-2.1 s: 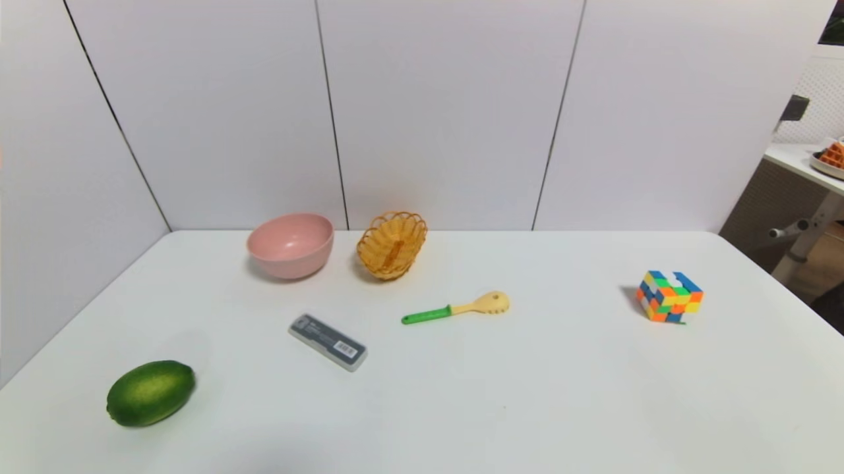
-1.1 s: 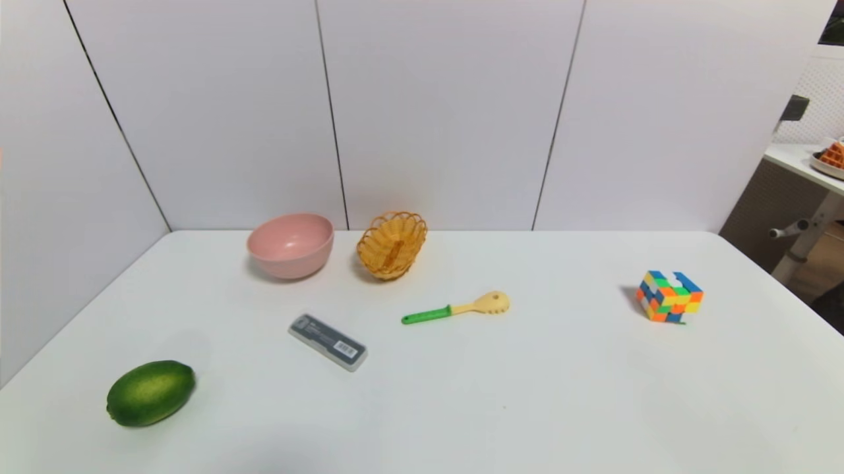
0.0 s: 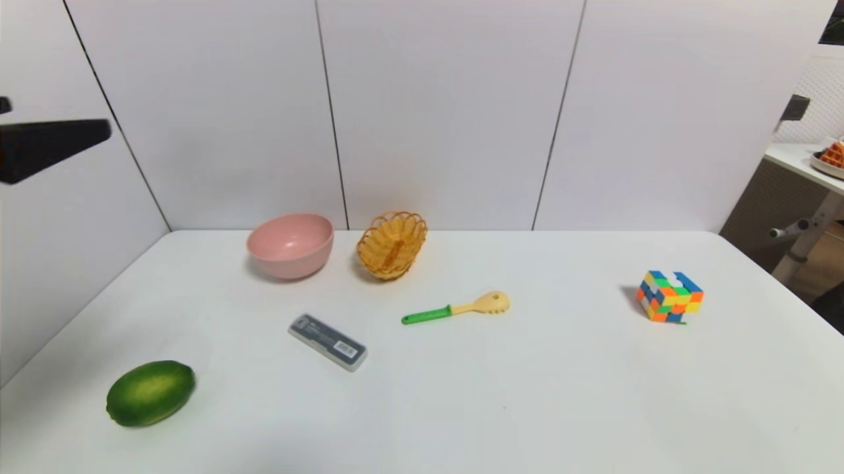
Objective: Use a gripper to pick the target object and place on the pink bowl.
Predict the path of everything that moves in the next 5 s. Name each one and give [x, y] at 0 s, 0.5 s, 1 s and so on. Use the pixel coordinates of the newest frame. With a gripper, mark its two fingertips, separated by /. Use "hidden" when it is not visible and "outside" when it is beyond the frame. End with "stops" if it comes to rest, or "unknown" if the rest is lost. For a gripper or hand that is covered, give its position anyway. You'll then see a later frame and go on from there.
pasta spoon with green handle: [463, 308] [463, 308] [463, 308] [463, 308] [463, 308] [463, 308] [463, 308] [463, 305] [465, 297] [424, 263] [335, 197]
robot's left gripper: outside/[86, 110] [273, 87]/[329, 107] [403, 175]/[438, 206] [430, 225]/[457, 268] [443, 262]/[464, 309] [443, 276]/[464, 322] [443, 282]/[464, 327] [448, 292]/[458, 314] [452, 301]/[454, 305] [442, 256]/[444, 260] [327, 187]/[331, 191]

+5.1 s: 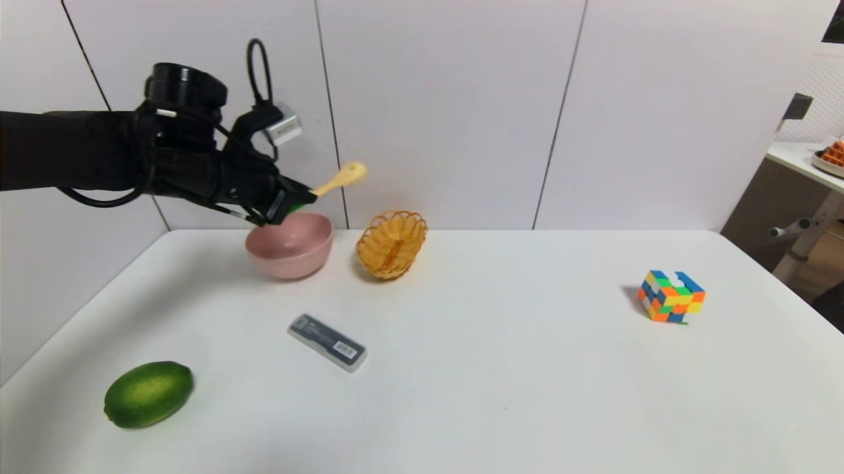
pasta spoon with green handle: [323, 188] [292, 186] [304, 211] [314, 229] stops
robot's left gripper: [310, 186]/[314, 189] [274, 182]/[278, 185] [285, 204]/[291, 209] [277, 190]/[299, 209] [225, 127]/[268, 149] [56, 126]/[145, 133] outside/[63, 330] outside outside stops

